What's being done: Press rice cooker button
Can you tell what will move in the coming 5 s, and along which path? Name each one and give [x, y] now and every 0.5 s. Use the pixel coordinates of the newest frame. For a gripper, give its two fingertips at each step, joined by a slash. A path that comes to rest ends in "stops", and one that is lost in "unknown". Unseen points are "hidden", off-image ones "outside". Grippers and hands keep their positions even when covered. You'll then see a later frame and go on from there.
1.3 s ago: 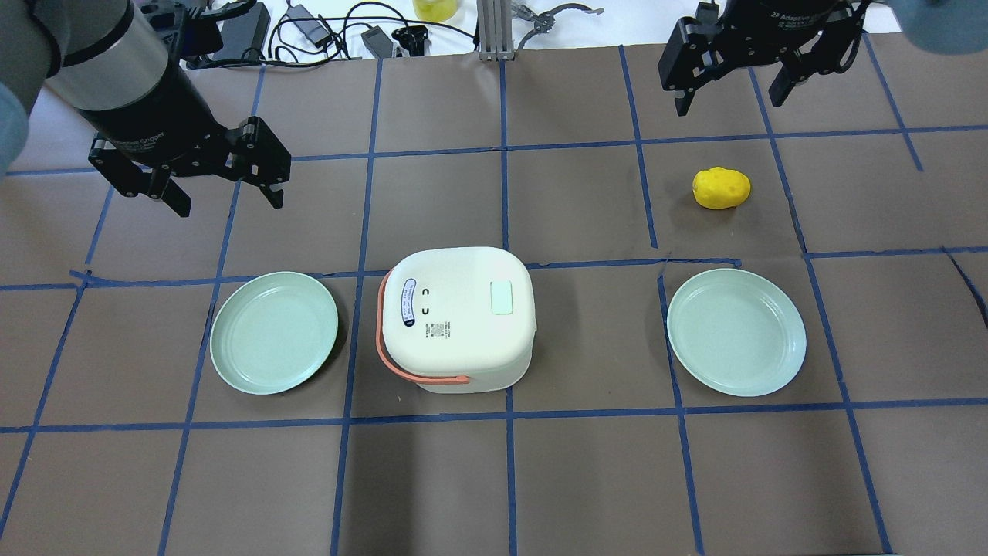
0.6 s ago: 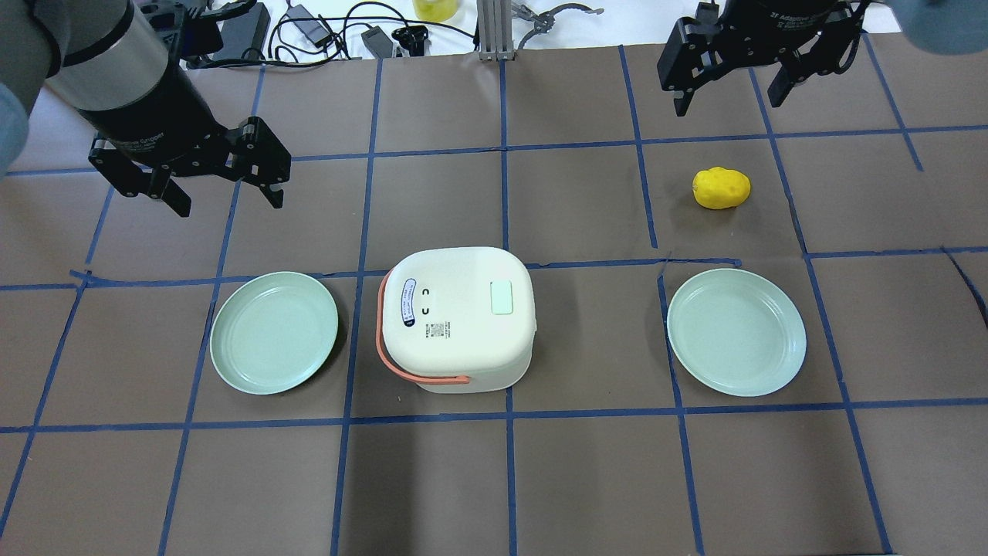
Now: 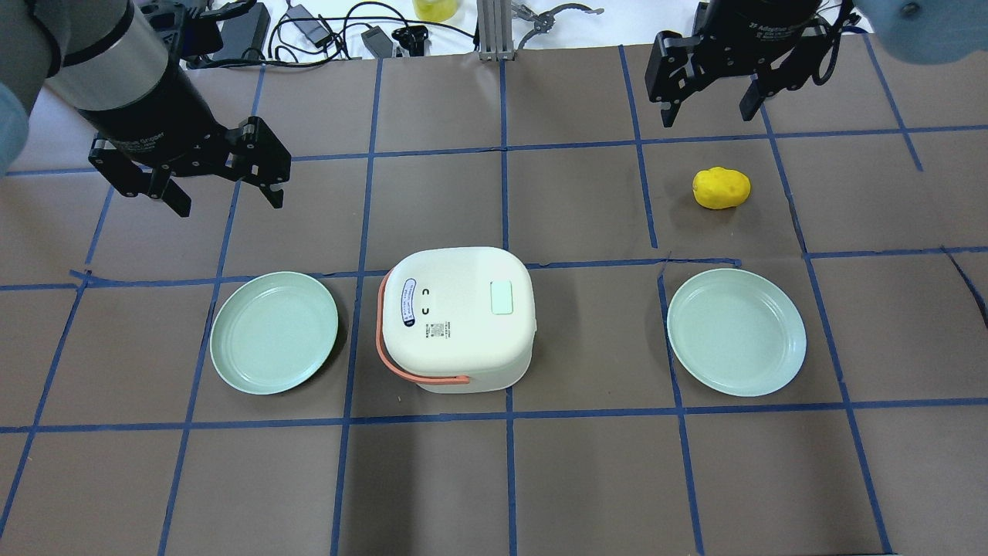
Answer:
white rice cooker lid: [459, 310] [459, 310] [459, 310] [459, 310] [459, 310] [459, 310] [459, 310] [459, 310] [446, 302] [392, 281] [380, 280]
robot's right gripper: [665, 119]/[744, 113] [608, 168]/[633, 166] [551, 231]/[554, 231] [525, 267]/[525, 267] [505, 278]/[506, 278] [504, 286]/[504, 286] [505, 291]/[506, 291] [505, 292]/[506, 292] [513, 257]/[513, 257] [553, 201]/[577, 201] [591, 131]/[673, 134]

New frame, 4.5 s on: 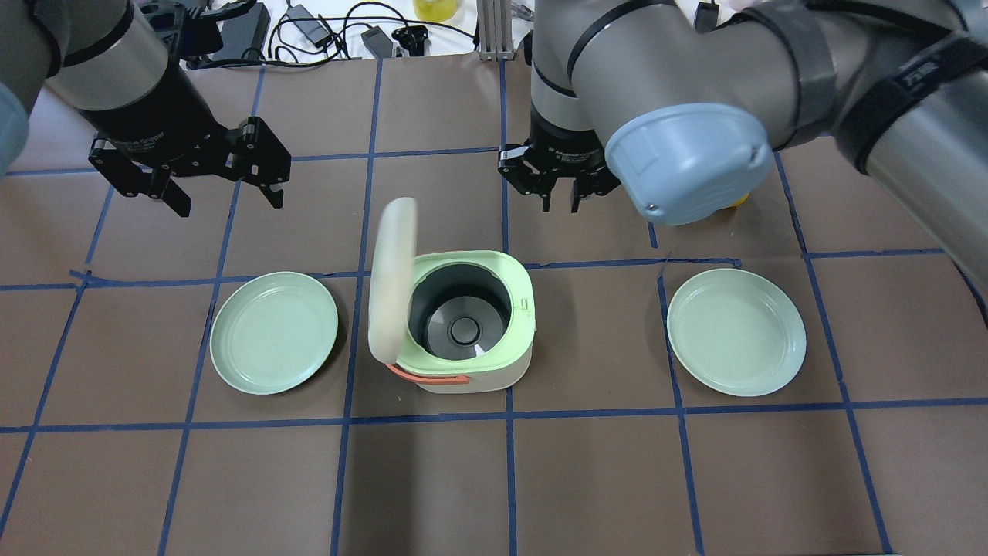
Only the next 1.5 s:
white rice cooker lid: [392, 281] [380, 280] [372, 280] [372, 280]
robot's right gripper: [551, 203]/[573, 204] [590, 134]/[670, 136] [624, 98]/[708, 98] [643, 96]/[728, 91]

